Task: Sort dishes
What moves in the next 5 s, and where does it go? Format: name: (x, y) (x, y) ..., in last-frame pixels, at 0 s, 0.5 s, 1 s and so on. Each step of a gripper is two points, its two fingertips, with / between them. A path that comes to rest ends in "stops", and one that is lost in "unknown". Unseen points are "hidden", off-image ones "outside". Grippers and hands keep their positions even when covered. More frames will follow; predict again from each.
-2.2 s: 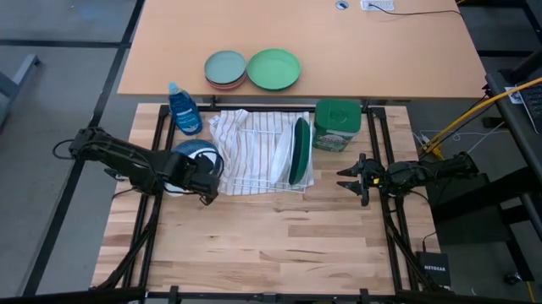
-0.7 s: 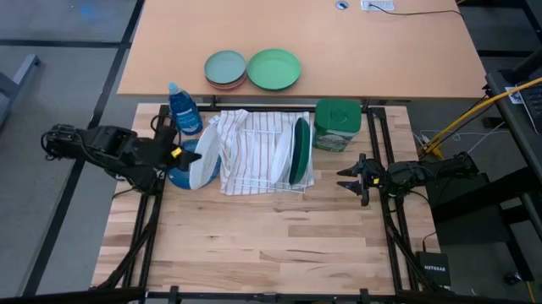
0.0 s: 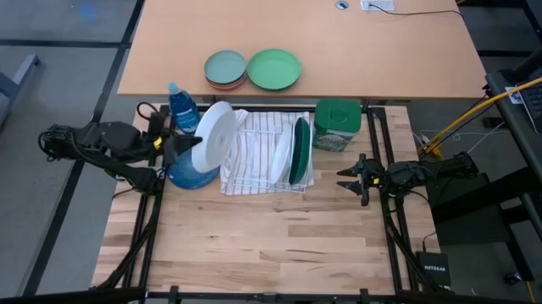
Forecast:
white plate: (214, 137) (230, 128) (256, 144) (262, 141) (266, 148) stops
robot's left gripper: (201, 138)/(201, 138) (216, 133)/(216, 133) (250, 144)/(250, 144) (258, 140)/(258, 140) (266, 148)/(266, 148) (266, 151)/(266, 151) (264, 149)/(267, 150) (262, 152)/(265, 155) (219, 185)/(222, 189) (200, 189)/(204, 194) (194, 187)/(201, 195)

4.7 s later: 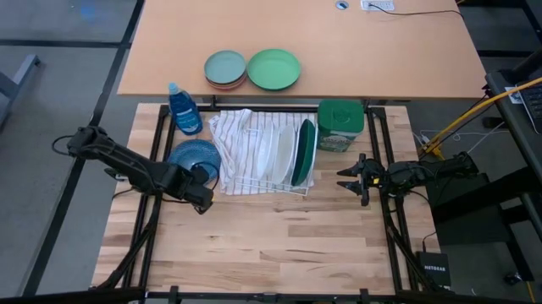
robot's left gripper: (195, 187)/(201, 194) (192, 187)/(199, 195) (192, 181)/(199, 189) (199, 180)/(205, 189) (199, 175)/(205, 184) (200, 173)/(205, 181) (205, 178)/(206, 179) stops

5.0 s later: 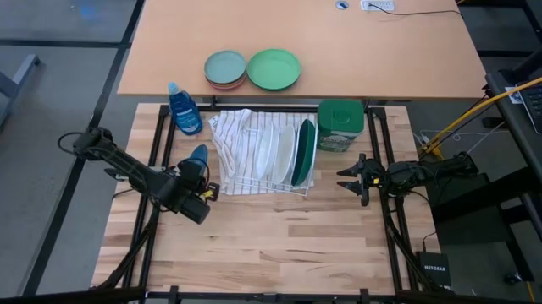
blue plate with white underside: (193, 171) (204, 172) (214, 173) (223, 175) (216, 172) (212, 164) (218, 158) (228, 153) (238, 149) (244, 150) (250, 152)
robot's left gripper: (205, 178)/(205, 178) (203, 170)/(203, 170) (213, 172)/(213, 172) (218, 173)/(218, 173) (211, 169)/(211, 169) (201, 159)/(201, 159) (202, 151)/(202, 151) (216, 150)/(216, 150) (230, 146)/(230, 146) (240, 146)/(240, 146) (250, 153)/(250, 153)

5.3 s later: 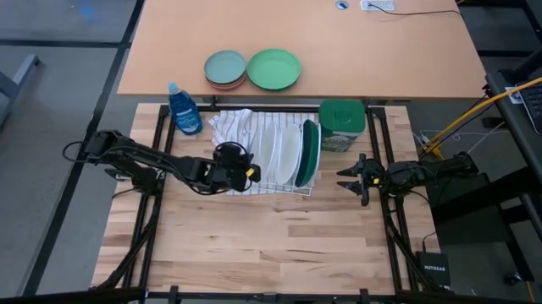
robot's left gripper: (251, 154)/(252, 154) (249, 154)/(254, 156) (249, 153)/(255, 156) (245, 150)/(251, 154) (219, 144)/(223, 151) (209, 159)/(213, 165) (203, 156)/(207, 161) (189, 148)/(191, 155) (192, 156)/(193, 164) (201, 166)/(202, 174) (205, 166)/(206, 174)

